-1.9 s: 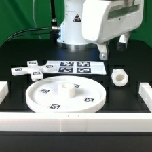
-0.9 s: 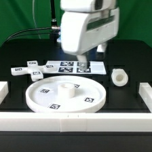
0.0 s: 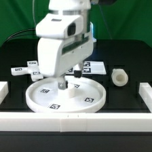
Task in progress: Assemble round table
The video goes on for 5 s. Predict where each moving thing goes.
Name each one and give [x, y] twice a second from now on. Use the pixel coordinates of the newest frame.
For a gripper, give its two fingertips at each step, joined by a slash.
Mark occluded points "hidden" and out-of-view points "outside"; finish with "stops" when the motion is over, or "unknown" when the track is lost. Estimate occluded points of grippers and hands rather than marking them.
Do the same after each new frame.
white round tabletop: [66, 95] [66, 95] [66, 95] [70, 96] [82, 98] [92, 99] [103, 99] [105, 99] stops
gripper: [63, 89]/[75, 79] [60, 101]/[72, 89] [62, 98]/[70, 91] [62, 98]/[70, 91] [78, 101]/[84, 93] [92, 102]/[96, 95] [102, 103]/[106, 95] [102, 103]/[107, 95] [98, 95]/[108, 84] [111, 67]/[128, 62] [119, 67]/[135, 62]

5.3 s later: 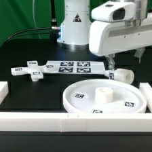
white cylindrical table leg: [120, 76] [120, 76] [120, 76] [120, 76] [120, 76] [120, 76] [120, 76] [122, 75] [122, 70] [123, 65] [123, 61]
gripper: [116, 69]/[134, 64] [116, 69]/[133, 64] [116, 69]/[134, 63] [114, 66]/[131, 63] [113, 67]/[129, 63] [118, 75]/[134, 70] [117, 78]/[134, 73] [121, 77]/[131, 74] [120, 74]/[130, 71] [117, 63]/[128, 59] [116, 60]/[128, 57]

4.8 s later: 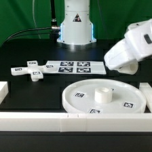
white cylindrical table leg: [123, 65] [121, 55] [121, 56] [121, 55] [118, 58] [109, 61] [111, 61] [110, 62] [112, 64] [112, 67] [111, 69]
gripper: [120, 66]/[130, 63] [117, 55]/[129, 53] [114, 54]/[127, 53] [114, 53]/[128, 52] [110, 54]/[125, 53] [101, 57]/[116, 56] [102, 57]/[117, 56] [101, 59]/[117, 57] [102, 60]/[118, 60] [103, 61]/[119, 61] [102, 65]/[118, 64]

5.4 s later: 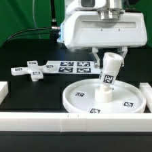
white cylindrical table leg: [111, 71] [107, 72] [104, 72] [102, 72] [102, 72] [102, 72] [102, 72] [102, 72] [101, 72] [101, 72] [102, 72]
gripper: [102, 67]/[117, 67] [100, 70]/[115, 69] [96, 71]/[119, 69] [91, 65]/[116, 64] [90, 60]/[115, 59] [93, 64]/[117, 61] [100, 64]/[124, 59] [91, 68]/[113, 62] [92, 69]/[109, 64] [94, 68]/[107, 65] [95, 67]/[112, 66]

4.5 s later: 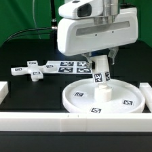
white cylindrical table leg: [101, 72] [102, 72] [105, 72] [106, 71] [107, 71] [108, 72] [110, 72] [111, 72] [113, 73] stops
gripper: [94, 68]/[107, 65] [95, 67]/[112, 66] [98, 66]/[114, 67] [100, 65]/[115, 67] [103, 65]/[114, 68] [105, 66]/[111, 69] [105, 64]/[124, 68] [101, 66]/[126, 67] [106, 67]/[134, 64] [106, 70]/[131, 65] [113, 71]/[131, 65]

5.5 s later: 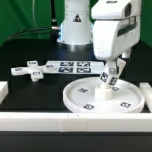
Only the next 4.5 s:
white round tabletop: [104, 96] [104, 96] [104, 96] [101, 96] [100, 95] [100, 94] [100, 93] [103, 94] [103, 95] [104, 97]
white cylindrical table leg: [112, 72] [112, 73] [112, 73] [110, 73] [108, 73] [106, 73] [103, 71] [103, 72] [101, 72] [102, 73]
gripper: [115, 73]/[124, 66] [119, 74]/[118, 66] [118, 74]/[117, 69] [112, 74]/[112, 69] [108, 74]/[113, 69] [103, 74]/[113, 69] [97, 72]/[112, 69] [95, 71]/[112, 69] [93, 70]/[109, 70] [94, 70]/[107, 70]

